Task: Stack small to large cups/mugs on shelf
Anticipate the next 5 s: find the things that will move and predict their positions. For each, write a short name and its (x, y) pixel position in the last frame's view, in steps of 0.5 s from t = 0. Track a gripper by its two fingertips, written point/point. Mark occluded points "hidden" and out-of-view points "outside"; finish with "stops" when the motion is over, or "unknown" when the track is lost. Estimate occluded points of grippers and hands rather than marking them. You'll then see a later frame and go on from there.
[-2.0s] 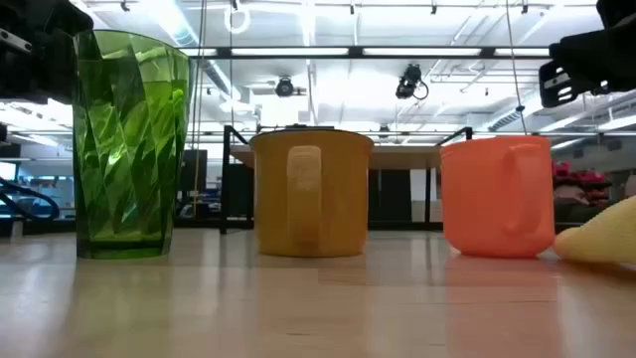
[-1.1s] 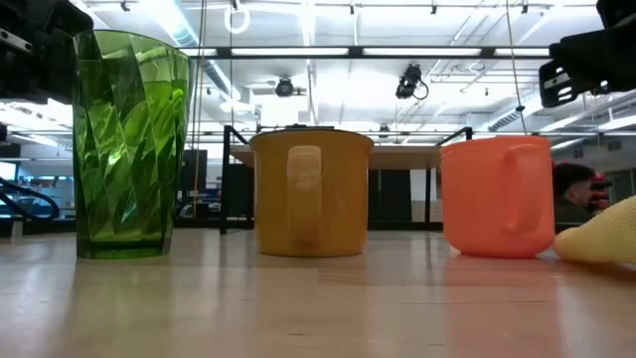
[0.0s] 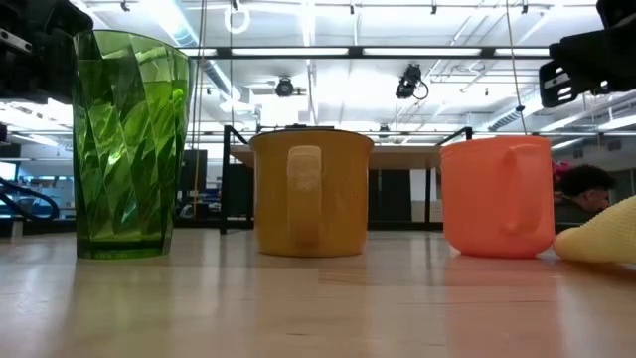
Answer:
robot's left gripper: (142, 73)/(139, 71) (142, 73)/(139, 71) (142, 73)/(139, 71) (142, 64)/(140, 62) (143, 33)/(141, 31) (144, 34)/(141, 30) (144, 34)/(141, 31) (133, 7)/(132, 6) outside outside outside
robot's right gripper: (560, 48)/(550, 54) (560, 48)/(550, 54) (560, 48)/(550, 54) (559, 49)/(548, 54) (557, 40)/(547, 48) outside outside outside outside outside outside/(614, 5)

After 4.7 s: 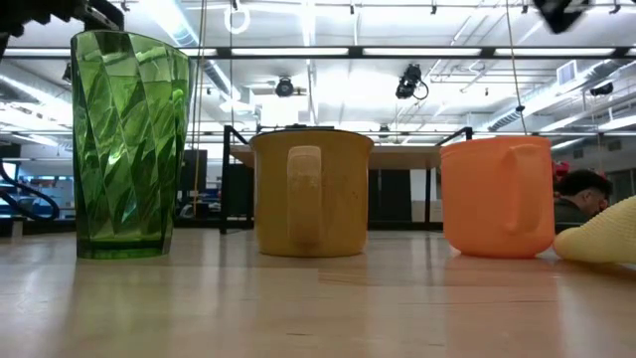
small orange plastic mug: (497, 197) (497, 197) (497, 197) (496, 197) (494, 197) (489, 198) (482, 199) stops
robot's left gripper: outside outside outside (97, 8)/(94, 7) stops
robot's right gripper: outside (621, 72)/(613, 83) (559, 128)/(555, 136) (520, 151)/(520, 158) (516, 150)/(517, 159) (491, 167)/(495, 178) (501, 177)/(506, 188) (481, 161)/(487, 173) (470, 155)/(477, 169) (473, 161)/(480, 174) (501, 108)/(504, 121)

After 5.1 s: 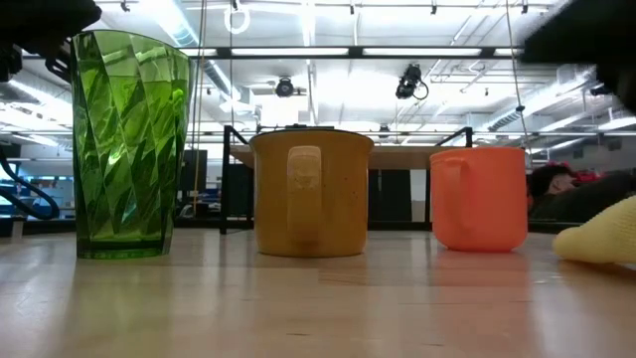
small orange plastic mug: (479, 199) (479, 199) (479, 199) (479, 199) (479, 199) (479, 199) (482, 197) (486, 183) (458, 135) (422, 91) (411, 99)
robot's right gripper: (515, 37)/(515, 54) outside/(495, 1) (514, 84)/(518, 89) (490, 145)/(499, 149) (489, 161)/(497, 164) (499, 165)/(507, 167) (502, 166)/(504, 167) (502, 157)/(502, 158) (469, 95)/(469, 95) (429, 61)/(429, 61) (433, 88)/(433, 88)

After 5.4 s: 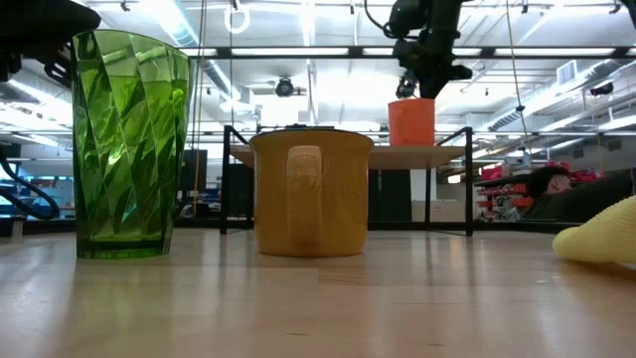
robot's left gripper: (97, 20)/(95, 19) (96, 21)/(95, 21) (96, 22)/(95, 21) (97, 23)/(95, 21) (97, 23)/(95, 21) (97, 24)/(94, 21) (97, 24)/(94, 21) (97, 23)/(95, 22) (112, 30)/(110, 28) stops
robot's right gripper: (425, 108)/(425, 108) (420, 106)/(420, 106) (419, 108)/(419, 108) (420, 108)/(420, 108) (425, 109)/(425, 110) (422, 109)/(426, 111) (421, 101)/(425, 102) (431, 56)/(434, 58) (378, 99)/(378, 99) (381, 106)/(382, 106) (392, 104)/(392, 104)

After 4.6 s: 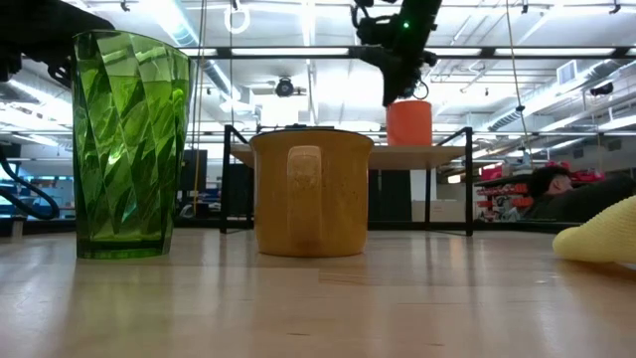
robot's right gripper: (389, 108)/(389, 108) (392, 103)/(392, 103) (424, 17)/(424, 17) (532, 9)/(532, 11) (459, 138)/(460, 147) (365, 169)/(370, 179) (317, 160)/(320, 169) (296, 150)/(301, 160) (314, 176)/(318, 184) (376, 40)/(379, 48) (366, 87)/(370, 95)

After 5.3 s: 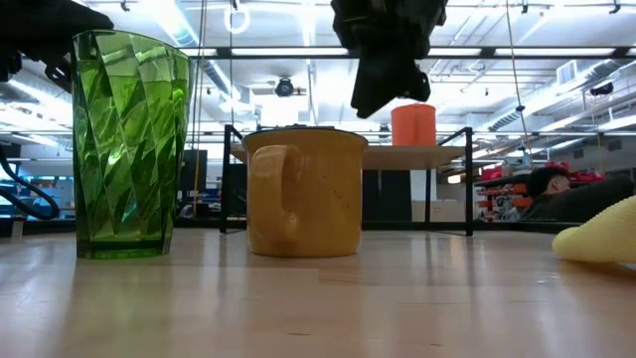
mustard yellow mug: (304, 192) (304, 192) (302, 192) (308, 191) (326, 188) (332, 162) (335, 106) (326, 52) (340, 74) (345, 89) (344, 102)
robot's right gripper: (358, 107)/(364, 117) (351, 130)/(357, 140) (347, 154)/(354, 162) (340, 176)/(348, 183) (345, 177)/(346, 178) (339, 144)/(340, 145) (343, 93)/(343, 94) (340, 52)/(341, 53) (356, 71)/(357, 72) (356, 82)/(357, 83) (353, 103)/(354, 104)

